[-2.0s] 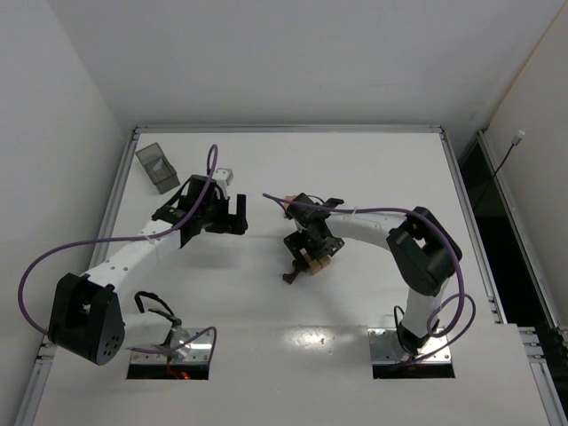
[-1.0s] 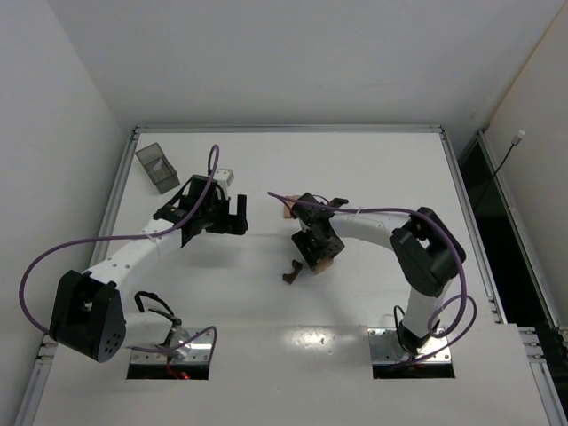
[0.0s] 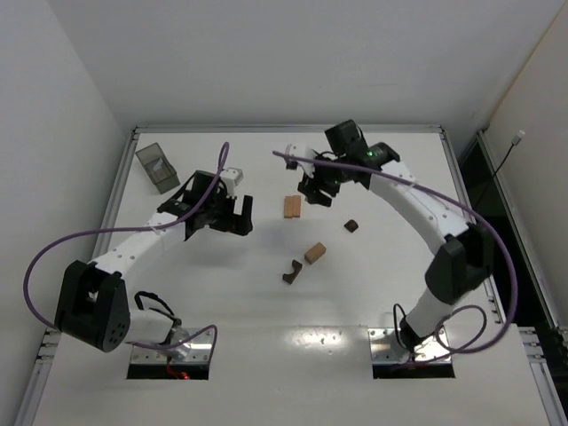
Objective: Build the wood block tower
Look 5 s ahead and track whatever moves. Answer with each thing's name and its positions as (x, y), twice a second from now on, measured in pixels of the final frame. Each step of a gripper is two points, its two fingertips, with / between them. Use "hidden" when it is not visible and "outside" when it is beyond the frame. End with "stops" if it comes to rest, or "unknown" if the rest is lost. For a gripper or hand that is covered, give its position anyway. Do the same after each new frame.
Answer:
light wood rectangular block: hidden (314, 192) (303, 196) (293, 199) stops
robot's left gripper: (225, 221)/(252, 228) (223, 217)/(249, 222) (222, 220)/(248, 223) (220, 219)/(246, 222) (219, 219)/(245, 221) (219, 218)/(245, 221) (219, 218)/(244, 220) (219, 218)/(245, 220) (219, 218)/(245, 220) (219, 219)/(245, 221) (213, 219)/(240, 219)
robot's right gripper: (309, 201)/(313, 184) (310, 197)/(307, 183) (301, 205)/(298, 191) (294, 200)/(293, 187) (292, 206)/(291, 192) (293, 208)/(292, 195) (292, 209)/(292, 195) (292, 210)/(291, 197) (291, 212)/(291, 195) (284, 204)/(285, 182) (314, 217)/(327, 198)

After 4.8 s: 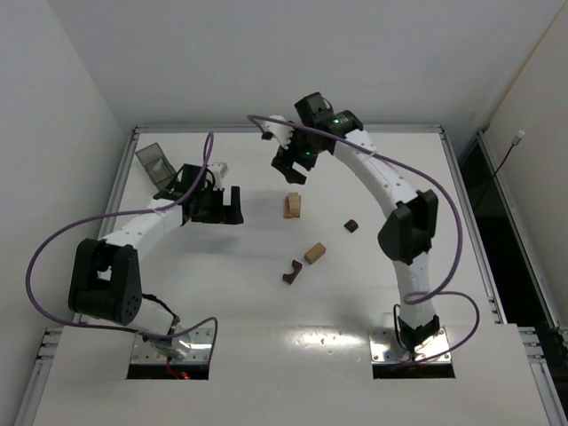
light wood rectangular block: (315, 253) (315, 253) (315, 253) (316, 252) (316, 252) (317, 231) (323, 179) (309, 186) (295, 195) stops
robot's right gripper: (289, 181)/(297, 159) (316, 260)/(332, 246) (306, 255)/(325, 238) (308, 263)/(326, 244) (311, 260)/(321, 249) (316, 233)/(321, 218) (320, 178)/(319, 163) (307, 191)/(303, 177) (295, 202)/(291, 189) (297, 203)/(295, 190) (299, 205)/(297, 192)

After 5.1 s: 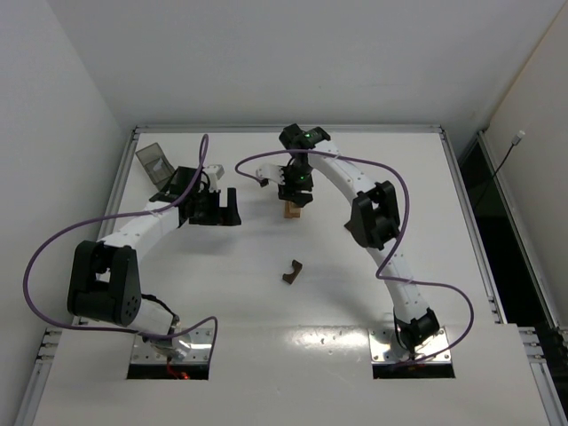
robot's left gripper: (215, 221)/(241, 222) (215, 221)/(241, 222) (216, 221)/(241, 222) (216, 221)/(241, 222) (216, 221)/(241, 222) (216, 221)/(241, 222) (238, 231)/(260, 242) (279, 257)/(284, 267) (292, 251)/(298, 256) (288, 271)/(295, 276) (290, 275)/(296, 280)
robot's right gripper: (299, 205)/(297, 192) (298, 205)/(295, 192) (297, 207)/(294, 193) (297, 207)/(295, 193) (295, 210)/(293, 187) (291, 194)/(291, 168) (339, 206)/(351, 175) (374, 200)/(395, 176) (382, 207)/(404, 185) (386, 207)/(409, 186) (384, 211)/(406, 190)

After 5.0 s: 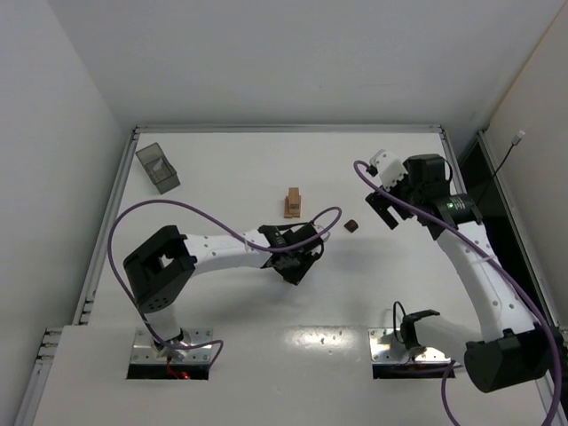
dark wood arch block: (292, 272) (292, 272) (293, 269) (295, 260) (293, 261) (298, 261) (299, 260) (294, 254) stops
robot's left gripper: (290, 275)/(296, 280) (292, 273)/(296, 276) (297, 274)/(297, 275) (295, 276)/(296, 277) (291, 262)/(292, 262) (295, 260)/(296, 260) (296, 258)/(297, 258) (291, 256)/(293, 254) (266, 240)/(276, 234) (234, 221)/(255, 215) (205, 216)/(225, 205)
robot's right gripper: (384, 211)/(406, 190) (382, 213)/(403, 192) (381, 213)/(402, 193) (379, 217)/(400, 196) (374, 212)/(394, 191) (374, 211)/(393, 191) (374, 212)/(393, 192) (374, 212)/(393, 192) (367, 219)/(383, 196) (327, 250)/(321, 222) (305, 255)/(301, 228)

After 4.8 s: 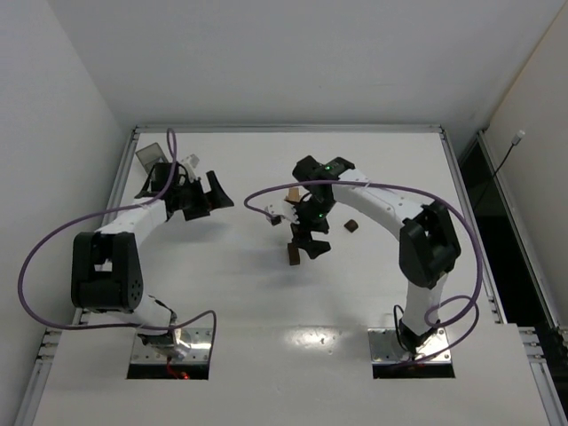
dark wood arch block: (294, 254) (294, 254) (294, 254) (294, 254) (294, 254) (294, 254) (295, 254) (302, 217) (304, 189) (300, 192) (298, 191)
robot's left gripper: (212, 213)/(234, 204) (199, 217)/(217, 204) (199, 219)/(216, 205) (201, 221)/(218, 206) stops
robot's right gripper: (310, 258)/(303, 232) (297, 256)/(293, 228) (297, 262)/(291, 237) (296, 267)/(290, 242) (294, 268)/(289, 242) (295, 265)/(291, 245) (295, 261)/(293, 246) (303, 221)/(299, 204) (303, 196)/(301, 181) (299, 198)/(297, 183) (296, 198)/(295, 184)

